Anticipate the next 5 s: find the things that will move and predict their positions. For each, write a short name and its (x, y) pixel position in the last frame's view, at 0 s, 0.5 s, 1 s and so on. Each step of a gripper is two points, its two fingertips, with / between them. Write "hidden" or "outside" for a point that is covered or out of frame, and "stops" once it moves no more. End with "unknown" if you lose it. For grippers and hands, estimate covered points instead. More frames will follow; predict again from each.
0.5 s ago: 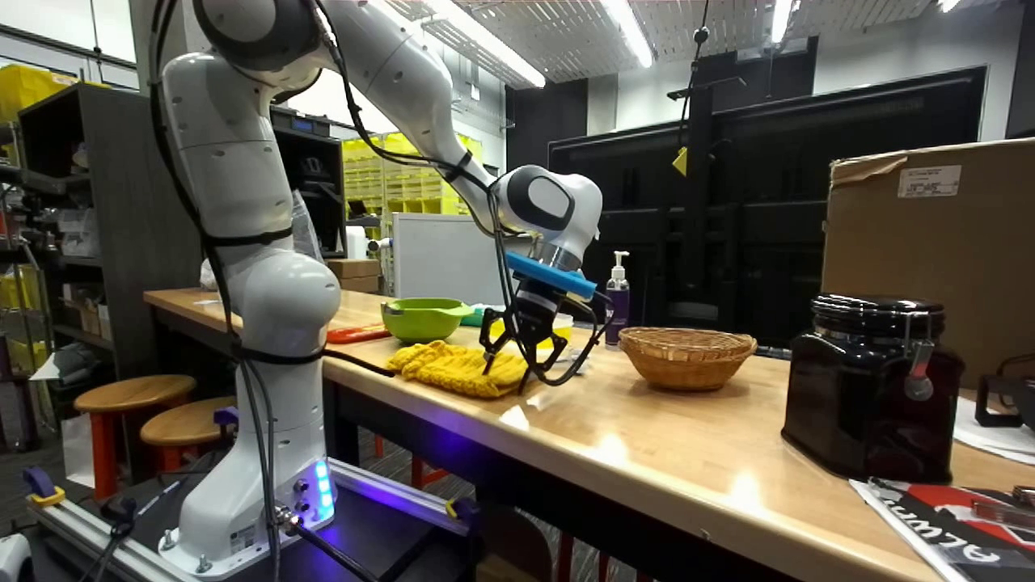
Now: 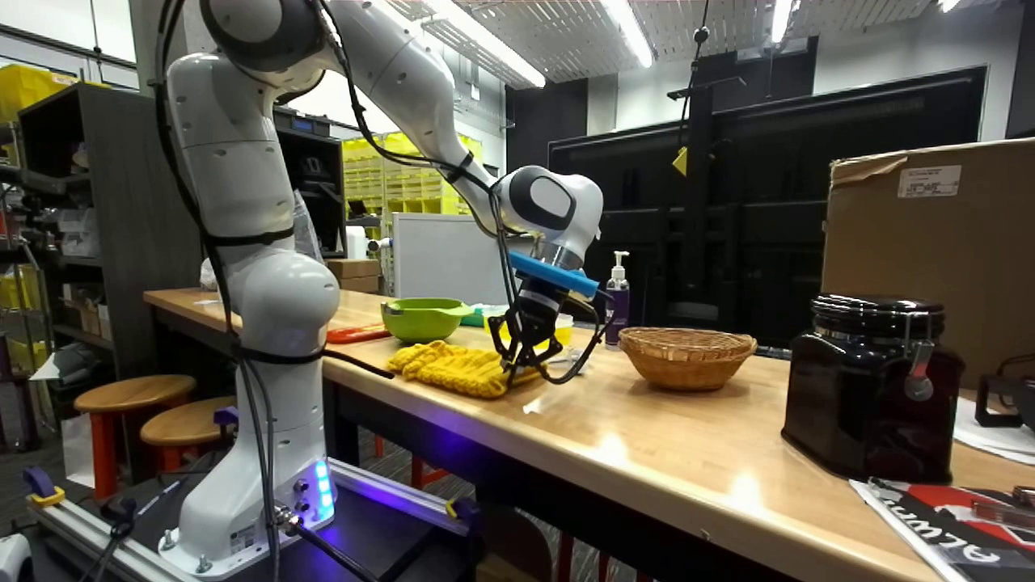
yellow knitted cloth: (467, 367) (482, 363) (497, 360) (507, 354) (502, 349) (492, 347) (483, 346) (479, 350) (476, 353) (470, 356) (463, 360)
gripper: (505, 388)/(503, 387) (524, 372)/(523, 372) (543, 345)/(541, 345) (542, 325)/(540, 326) (515, 314)/(514, 315) (489, 308)/(488, 309) (475, 307)/(474, 308) (470, 308)/(469, 308) (461, 317)/(460, 317) (446, 328)/(444, 329) (431, 339)/(430, 339)

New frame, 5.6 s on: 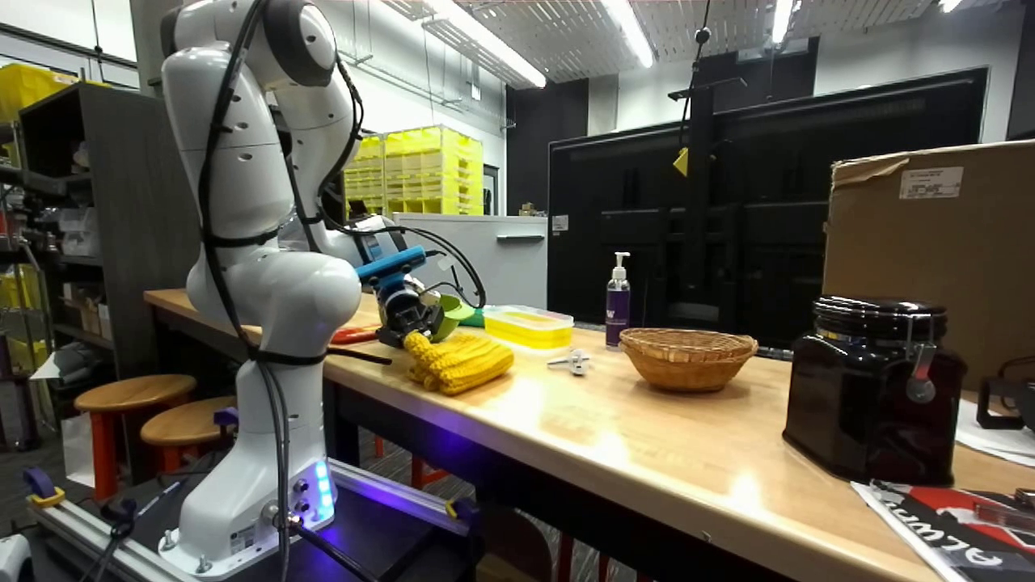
gripper: (427, 349)/(421, 352) (439, 343)/(408, 356) (441, 338)/(393, 353) (439, 332)/(390, 342) (457, 316)/(408, 322) (478, 297)/(430, 295) (500, 275)/(453, 269) (530, 249)/(485, 249) (554, 227)/(511, 229) (567, 222)/(525, 224) (567, 222)/(525, 224)

